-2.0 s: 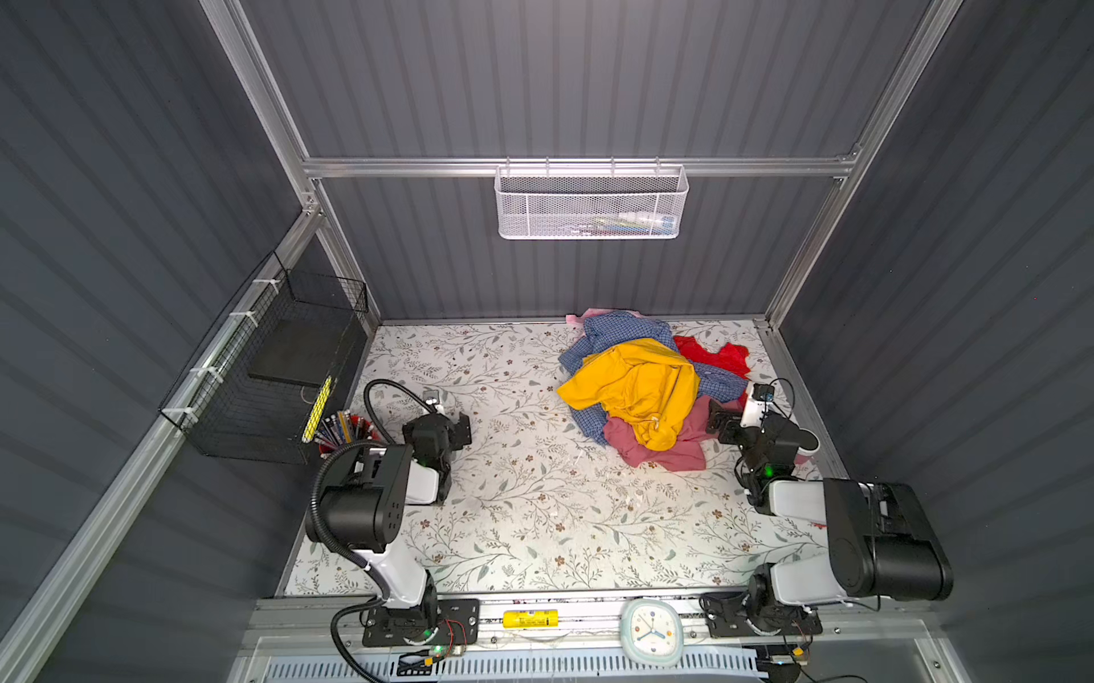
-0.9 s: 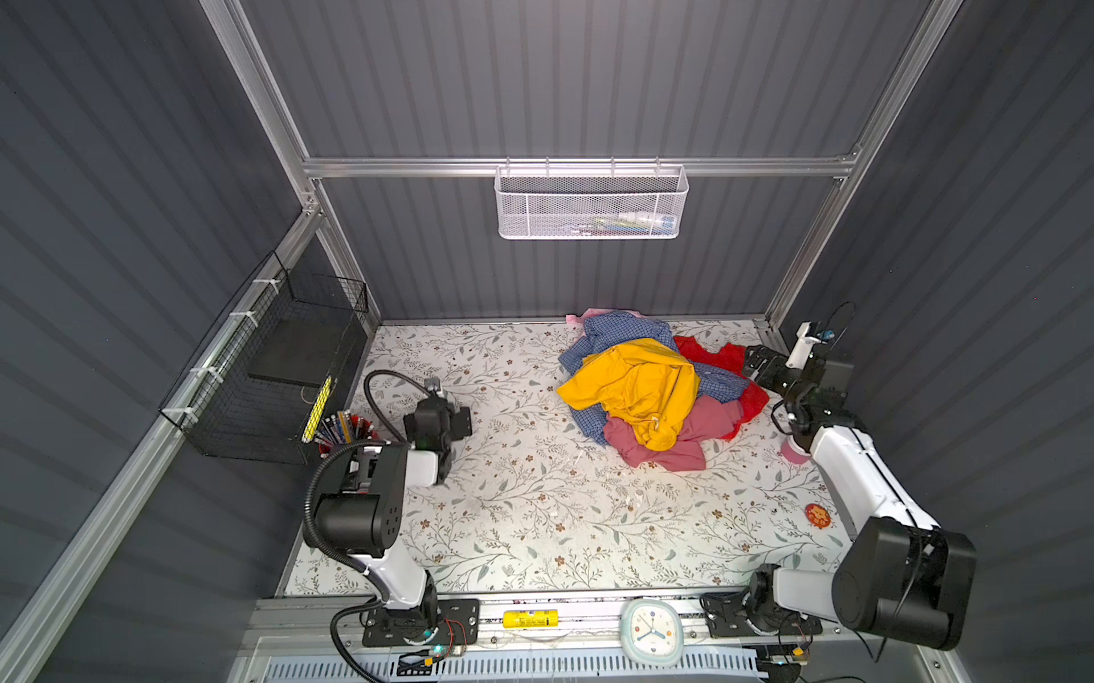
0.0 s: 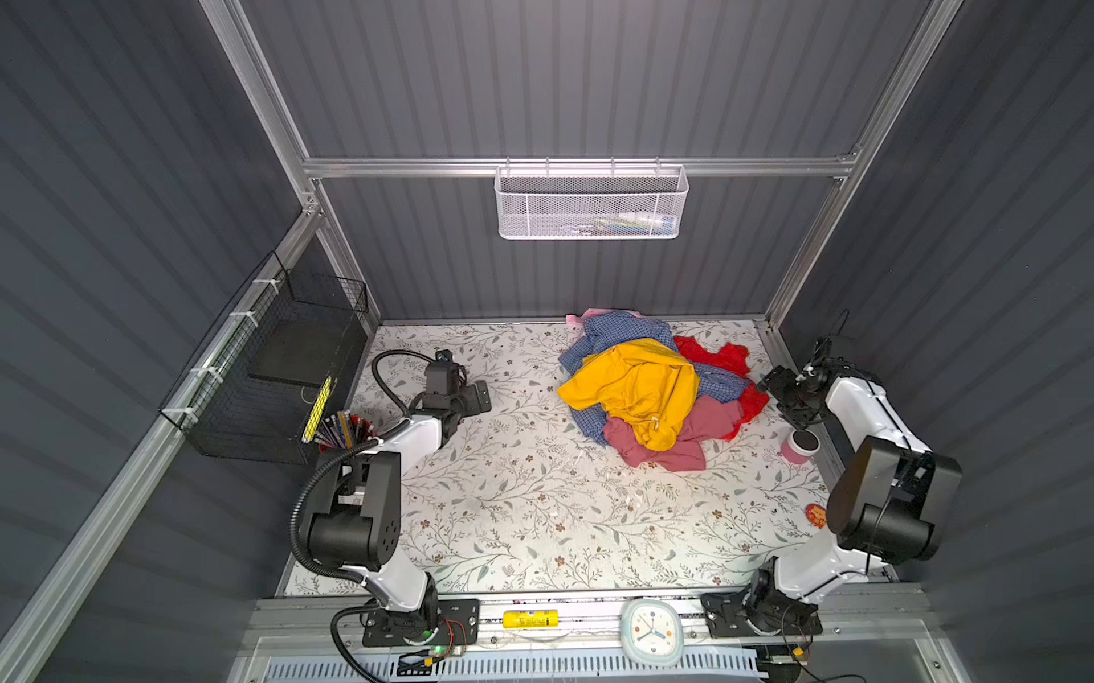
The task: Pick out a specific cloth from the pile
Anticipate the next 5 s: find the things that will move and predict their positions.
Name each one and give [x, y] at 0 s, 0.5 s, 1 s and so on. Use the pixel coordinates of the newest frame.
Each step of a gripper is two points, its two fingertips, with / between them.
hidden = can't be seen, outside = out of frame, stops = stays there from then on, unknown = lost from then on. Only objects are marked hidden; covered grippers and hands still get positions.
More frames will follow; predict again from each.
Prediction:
red cloth: [723, 374] [723, 374] [723, 374] [723, 374] [722, 373] [734, 374] [722, 328] [647, 307] [650, 304] [650, 306] [651, 316]
robot's left gripper: [446, 398]/[484, 391] [448, 401]/[486, 392] [452, 402]/[490, 394] [453, 404]/[491, 396] [453, 405]/[491, 397] [453, 405]/[491, 397] [455, 405]/[493, 397] [455, 405]/[493, 397] [501, 362]/[538, 361] [574, 291]/[603, 304] [613, 272]/[629, 288]
robot's right gripper: [755, 388]/[781, 414] [753, 396]/[775, 417] [746, 403]/[761, 422] [743, 409]/[752, 423] [745, 385]/[746, 387] [753, 329]/[755, 330] [725, 263]/[727, 264] [643, 259]/[645, 259] [639, 231]/[640, 231] [633, 227]/[634, 228] [631, 252]/[632, 252]

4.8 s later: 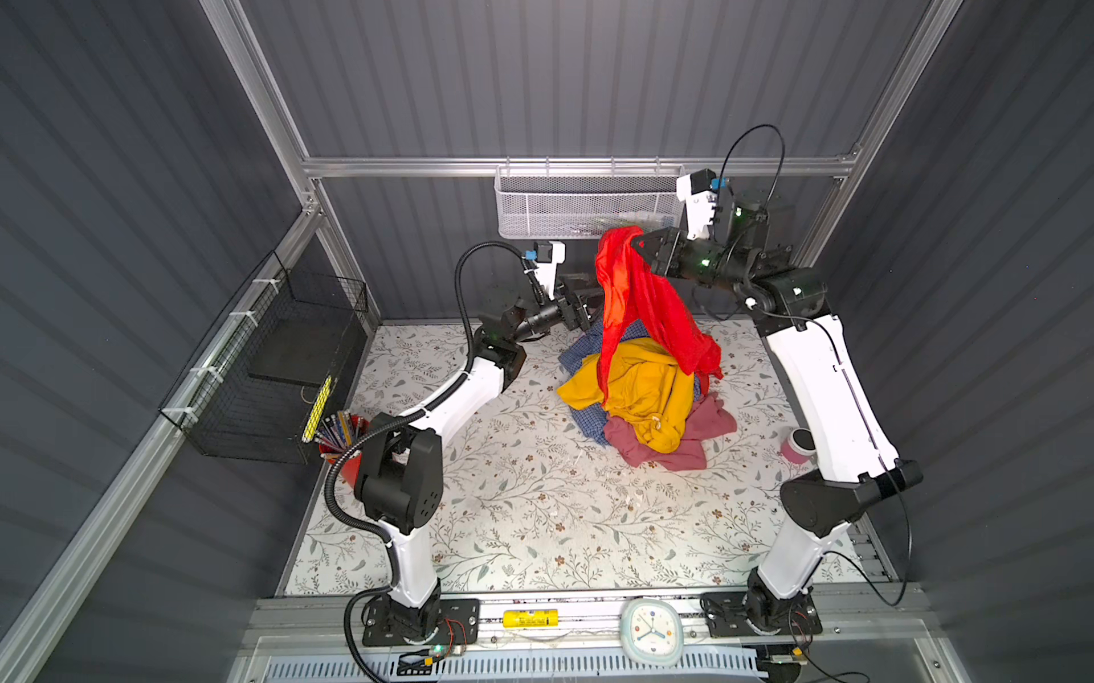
red cloth: [650, 307] [654, 328] [656, 339] [640, 321] [607, 301] [545, 298] [477, 321] [460, 366] [485, 370] [491, 388] [483, 394]
robot's left gripper: [599, 277]/[618, 291] [641, 281]/[654, 299] [644, 274]/[650, 280] [629, 258]/[631, 259] [598, 222]/[600, 224] [521, 212]/[525, 213] [450, 232]/[453, 232] [463, 318]/[466, 318] [500, 313]/[503, 313] [484, 369]/[487, 368] [456, 354]/[458, 353]
robot's right gripper: [631, 242]/[632, 242] [626, 249]/[627, 249] [628, 272]/[629, 273] [657, 264]/[688, 271] [687, 315]/[731, 325] [695, 333]/[737, 346] [693, 332]/[734, 345] [688, 333]/[728, 345] [675, 330]/[712, 343] stops

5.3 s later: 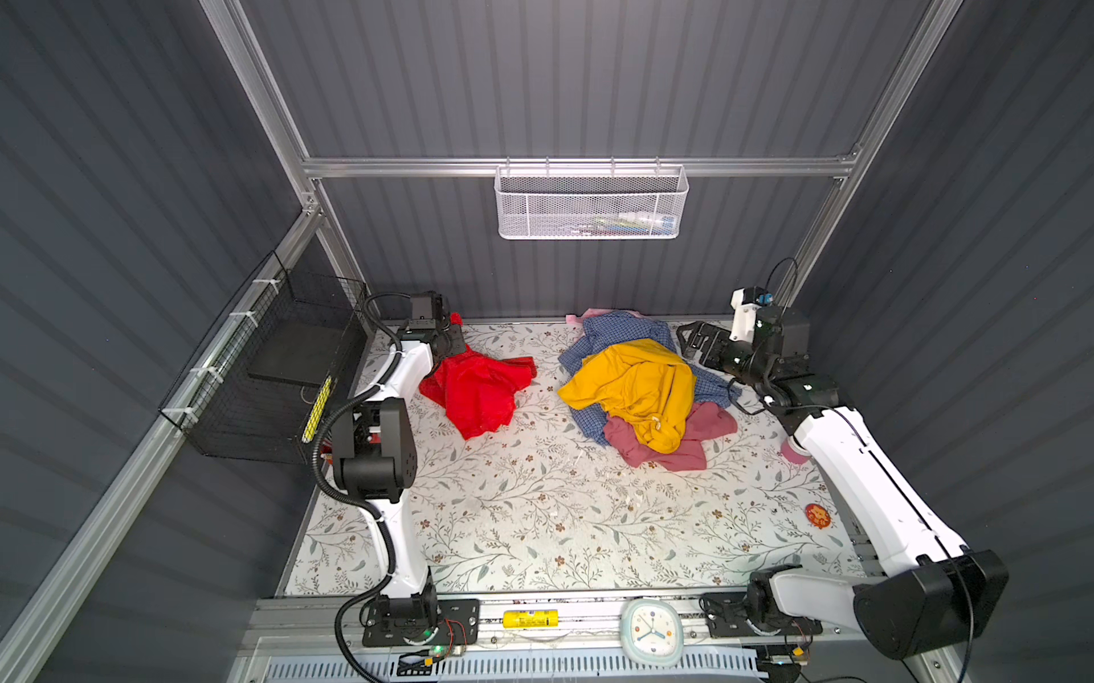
red cloth: [475, 386] [479, 394] [480, 407] [480, 419] [480, 420] [480, 420] [476, 418] [474, 406] [471, 372] stops
robot's left gripper: [451, 342]/[454, 341] [493, 377]/[496, 378] [470, 387]/[503, 392] [465, 389]/[503, 395] [468, 396]/[506, 401] [475, 419]/[512, 427] [475, 419]/[495, 424] [479, 399]/[484, 400] [466, 336]/[472, 337] [465, 373]/[470, 374] [458, 379]/[463, 381]
robot's right gripper: [679, 330]/[716, 342] [676, 331]/[713, 344] [676, 337]/[713, 349] [674, 344]/[712, 356] [671, 349]/[709, 359] [668, 353]/[707, 363] [669, 355]/[708, 365] [672, 354]/[711, 363] stops

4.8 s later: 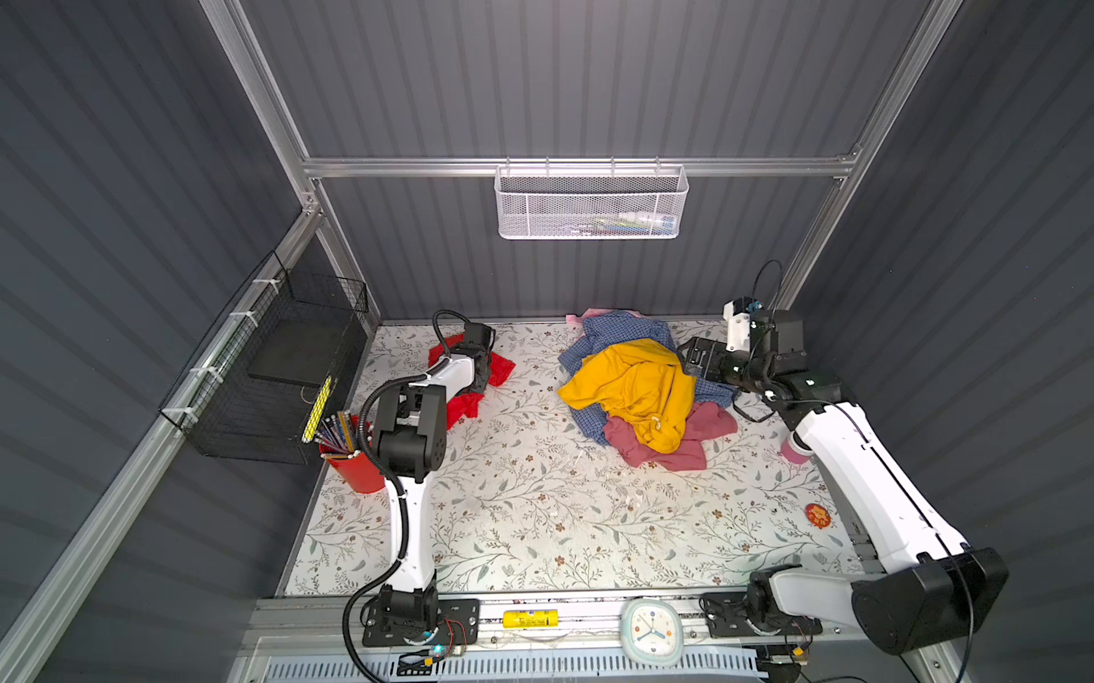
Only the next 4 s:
robot's left gripper: [459, 379]/[464, 381] [444, 376]/[474, 388] [431, 365]/[470, 375] [416, 392]/[459, 391] [406, 417]/[450, 408] [410, 426]/[453, 418] [423, 414]/[464, 410] [422, 416]/[463, 412] unknown
robot's right gripper: [678, 350]/[719, 359] [685, 362]/[727, 367] [718, 370]/[764, 373] [715, 401]/[760, 405] [713, 412]/[755, 417] [716, 401]/[758, 408] stops

